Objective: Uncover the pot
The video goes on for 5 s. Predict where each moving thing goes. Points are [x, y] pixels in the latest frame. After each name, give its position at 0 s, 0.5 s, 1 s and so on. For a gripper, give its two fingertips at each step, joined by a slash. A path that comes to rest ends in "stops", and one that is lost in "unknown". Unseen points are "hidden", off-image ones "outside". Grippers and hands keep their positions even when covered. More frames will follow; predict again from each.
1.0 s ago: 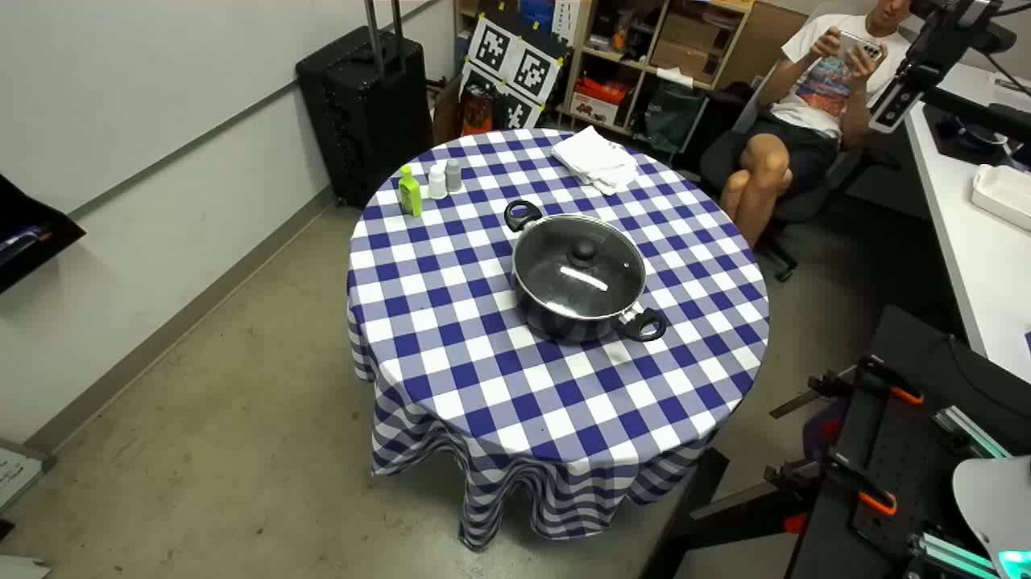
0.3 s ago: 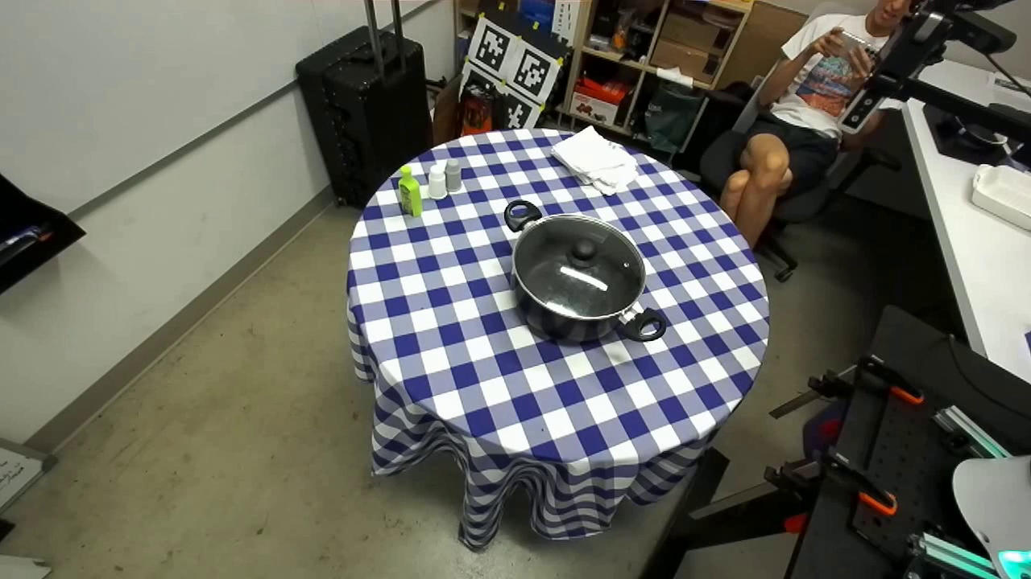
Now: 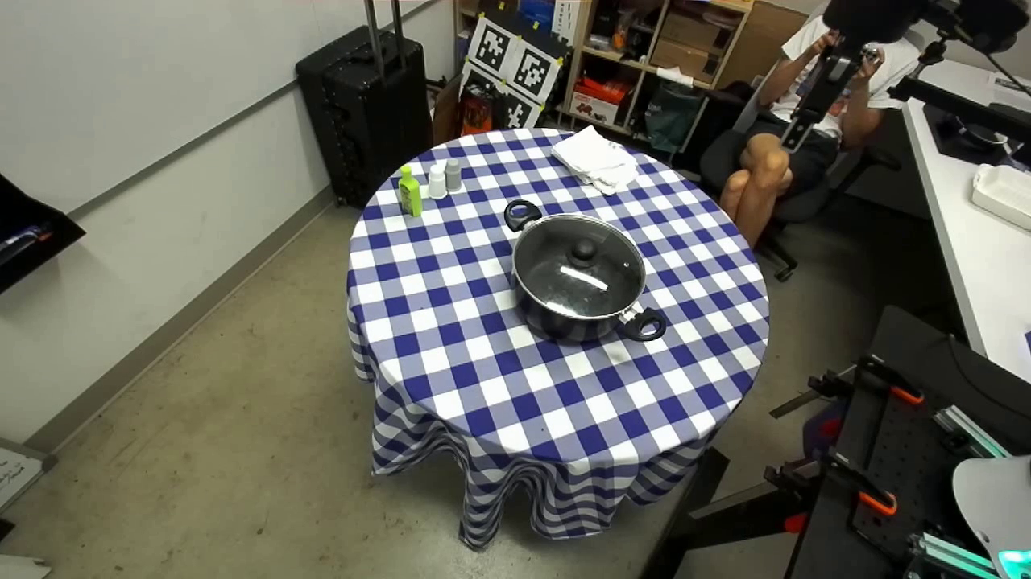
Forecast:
glass pot lid with black knob: [580, 265] [580, 265] [580, 265] [580, 265] [580, 265] [580, 265] [580, 265] [580, 265] [584, 260] [611, 213] [648, 206]
gripper: [799, 120]/[788, 147] [694, 153]/[687, 187] [624, 176]/[616, 209] [594, 204]/[586, 233] [590, 230]/[583, 258] [587, 228]/[579, 256] [586, 230]/[579, 260] [585, 243]/[581, 262] [591, 239]/[587, 256] [617, 186]/[613, 203] [678, 143]/[669, 154]

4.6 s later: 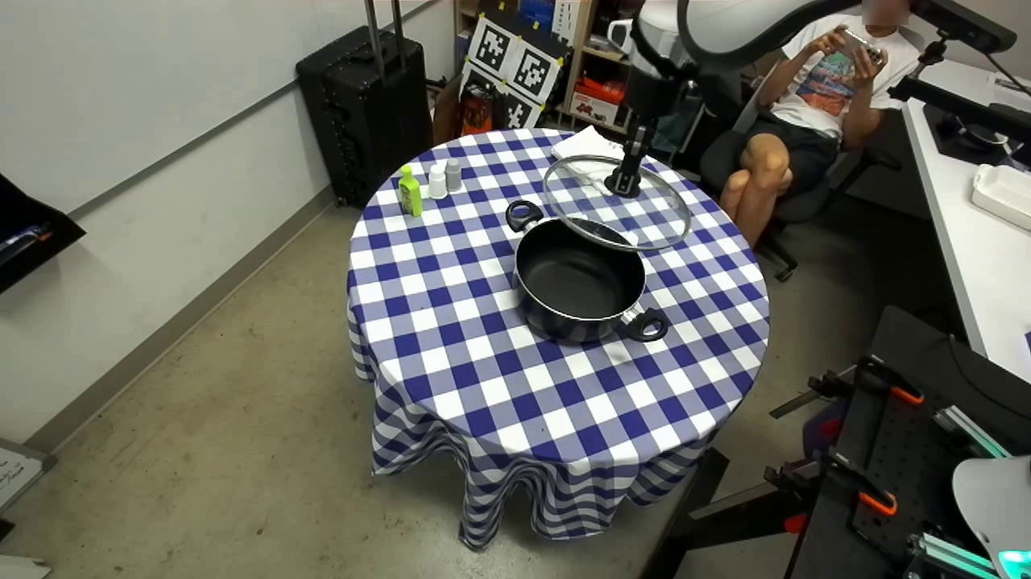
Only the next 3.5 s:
glass pot lid with black knob: [617, 203] [656, 206] [696, 210] [704, 229] [707, 249] [702, 267] [695, 276] [694, 278]
gripper: [627, 172]/[622, 189] [691, 144]/[680, 153] [716, 182]/[701, 189] [726, 234]/[708, 240] [724, 240]/[705, 244] [718, 253]/[700, 256] [709, 263]/[691, 267] [714, 265]/[685, 272]

